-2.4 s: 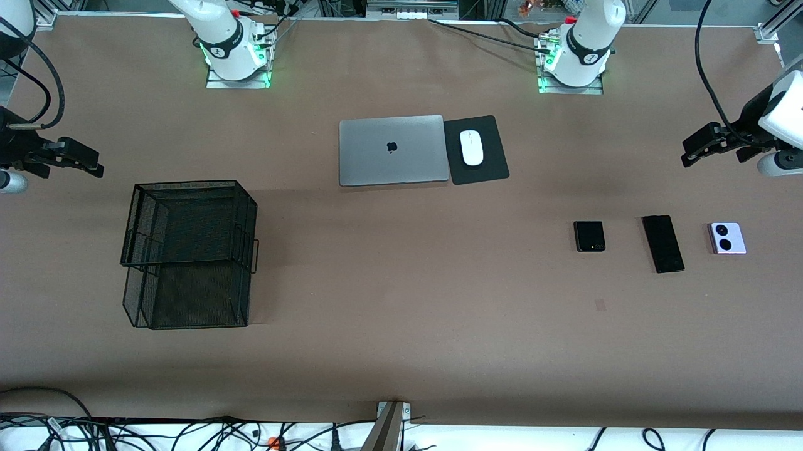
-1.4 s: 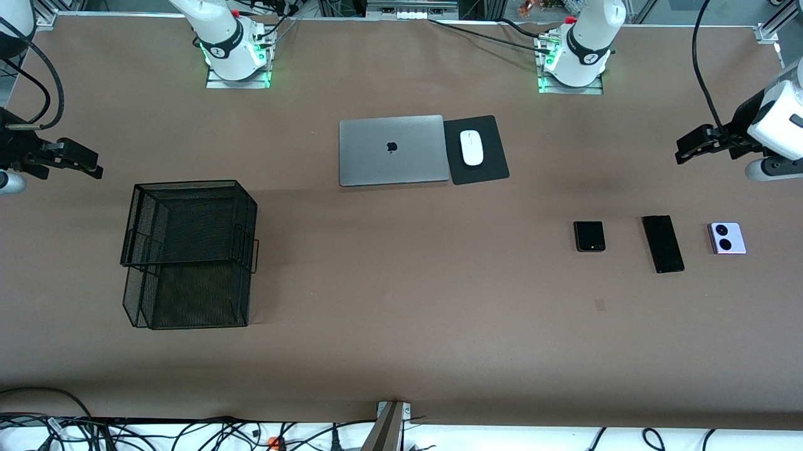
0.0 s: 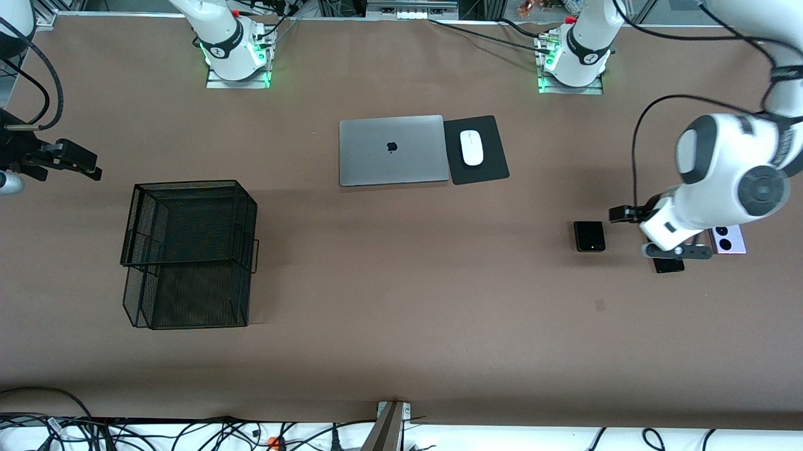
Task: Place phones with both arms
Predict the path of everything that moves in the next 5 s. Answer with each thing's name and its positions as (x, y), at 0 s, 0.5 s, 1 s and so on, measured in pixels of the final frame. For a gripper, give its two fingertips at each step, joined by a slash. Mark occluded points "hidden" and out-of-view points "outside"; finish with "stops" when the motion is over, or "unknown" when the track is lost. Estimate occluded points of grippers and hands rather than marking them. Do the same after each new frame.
robot's left gripper: (612, 220)/(649, 221) (586, 235)/(619, 239) (581, 235)/(613, 239) (578, 234)/(609, 236) (574, 234)/(605, 236) (575, 233)/(601, 235) (580, 237)/(606, 238) (580, 231)/(611, 238) (451, 210)/(481, 216) (399, 221)/(425, 227) (398, 225)/(429, 231)

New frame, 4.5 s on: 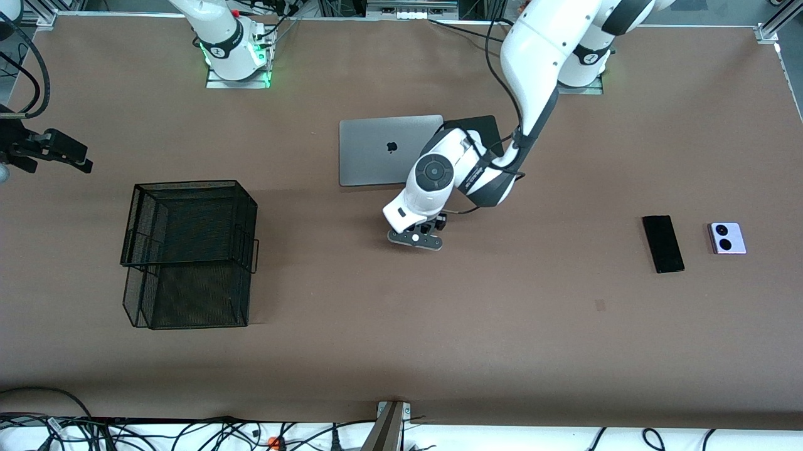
long black smartphone: (662, 243) (662, 243) (662, 243) (662, 243) (662, 243) (662, 243) (662, 243) (662, 243) (667, 244) (633, 241) (613, 241)
robot's left gripper: (399, 222)/(425, 227) (399, 225)/(430, 231) (478, 228)/(517, 226) (624, 240)/(665, 234) (658, 253)/(694, 251) (651, 247)/(684, 246) (648, 245)/(680, 245) (651, 247)/(677, 246) (651, 245)/(679, 247) (622, 241)/(653, 248) (581, 239)/(611, 245)
robot's right gripper: (37, 169)/(88, 169) (38, 169)/(89, 169) (46, 170)/(96, 170) (138, 185)/(185, 182) (293, 188)/(337, 191) (389, 187)/(428, 188) (399, 204)/(434, 205) (402, 220)/(435, 222) (395, 229)/(427, 233) stops

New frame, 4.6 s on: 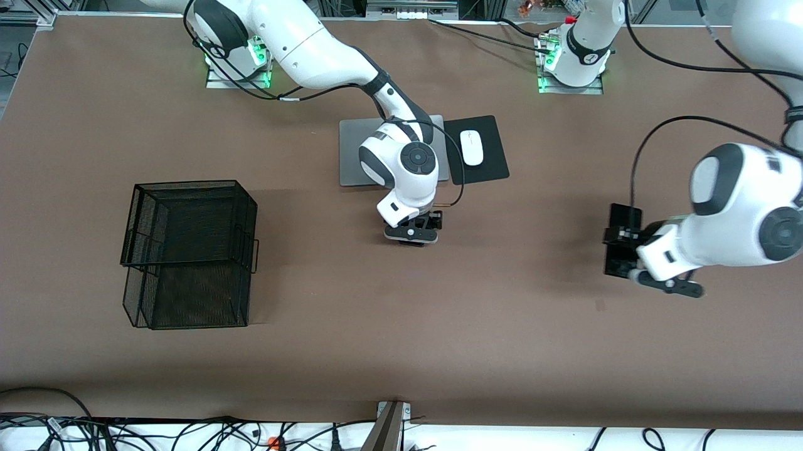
small black folded phone: (413, 229) (403, 227) (386, 225) (265, 223) (166, 218) (155, 220) stops
long black smartphone: (622, 241) (610, 241) (594, 240) (524, 239) (446, 236) (418, 233) stops
robot's left gripper: (607, 239)/(637, 247) (582, 239)/(612, 246) (583, 240)/(612, 246) (528, 240)/(558, 246) (434, 238)/(462, 242) (404, 233)/(429, 235) (399, 235)/(428, 236) (456, 256)/(491, 250) (569, 263)/(604, 249) (641, 250)/(680, 239) (693, 243)/(735, 237)
robot's right gripper: (396, 228)/(427, 231) (397, 230)/(423, 233) (371, 219)/(401, 224) (252, 222)/(289, 222) (158, 218)/(192, 213) (137, 217)/(170, 212) (142, 221)/(172, 217) (120, 226)/(160, 220) (190, 210)/(232, 209) (307, 191)/(346, 196) (371, 192)/(407, 197)

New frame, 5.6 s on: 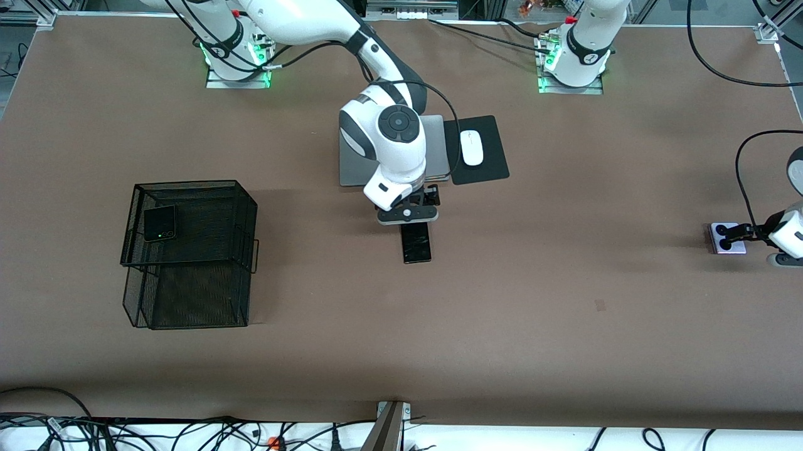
long black smartphone: (414, 234) (414, 234) (414, 234) (415, 234) (416, 234) (415, 228) (349, 220) (265, 213) (204, 209) (204, 216) (202, 222)
robot's left gripper: (729, 240)/(767, 242) (718, 245)/(753, 248) (718, 245)/(752, 247) (714, 244)/(747, 246) (714, 243)/(742, 245) (711, 242)/(740, 245) (667, 254)/(696, 259) (534, 257)/(565, 261) (432, 242)/(461, 245) (408, 239)/(436, 240) (404, 239)/(436, 241)
robot's right gripper: (390, 214)/(425, 211) (396, 220)/(428, 214) (398, 226)/(429, 220) (398, 227)/(428, 222) (400, 227)/(427, 223) (400, 216)/(429, 214) (345, 199)/(379, 200) (211, 199)/(246, 198) (186, 194)/(217, 191) (191, 200)/(223, 198) (181, 205)/(219, 203)

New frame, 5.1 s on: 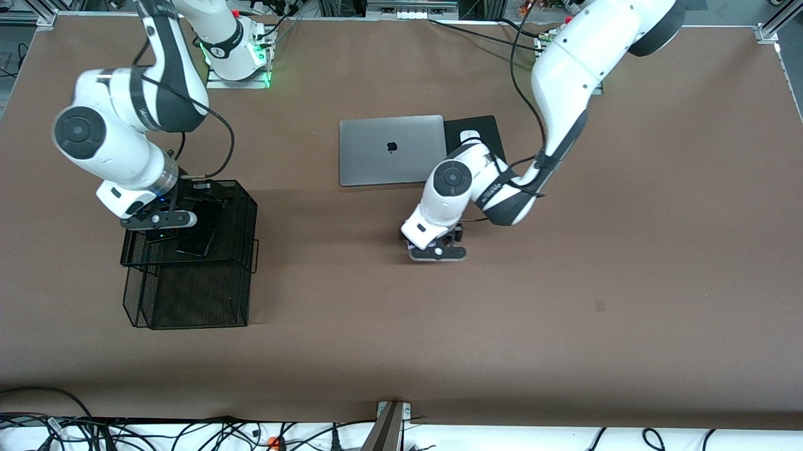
lavender folded phone: hidden (420, 233) (420, 233) (420, 233) (420, 233) (420, 233) (420, 233) (420, 233) (419, 233) (407, 233) (389, 232)
robot's left gripper: (409, 241)/(441, 242) (490, 253)/(528, 250) (581, 242)/(628, 242) (659, 212)/(711, 217) (699, 177)/(754, 179) (709, 161)/(761, 160) stops
robot's right gripper: (179, 204)/(218, 202) (196, 195)/(238, 195) (313, 187)/(352, 194) (381, 194)/(415, 204) (400, 209)/(433, 214) (402, 221)/(435, 217) (402, 231)/(434, 228) (401, 231)/(433, 229) (401, 232)/(433, 230) (403, 233)/(431, 231) (397, 231)/(427, 231)

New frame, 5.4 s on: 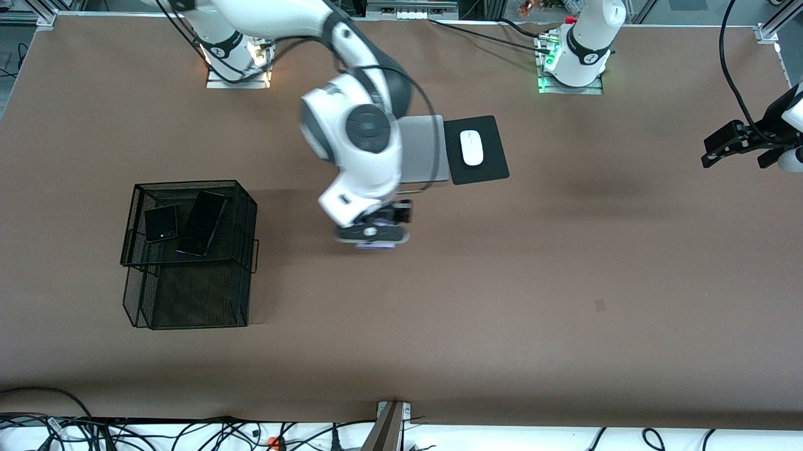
lavender folded phone: (376, 232) (257, 255) (169, 279) (172, 302) (184, 307) stops
robot's right gripper: (355, 224)/(390, 226) (230, 248)/(268, 246) (146, 272)/(181, 266) (155, 295)/(188, 290) (171, 301)/(203, 298) (155, 295)/(191, 292) (108, 258)/(151, 255) (90, 210)/(136, 208) (68, 177)/(114, 177) (54, 165)/(104, 166) (42, 158)/(92, 161)

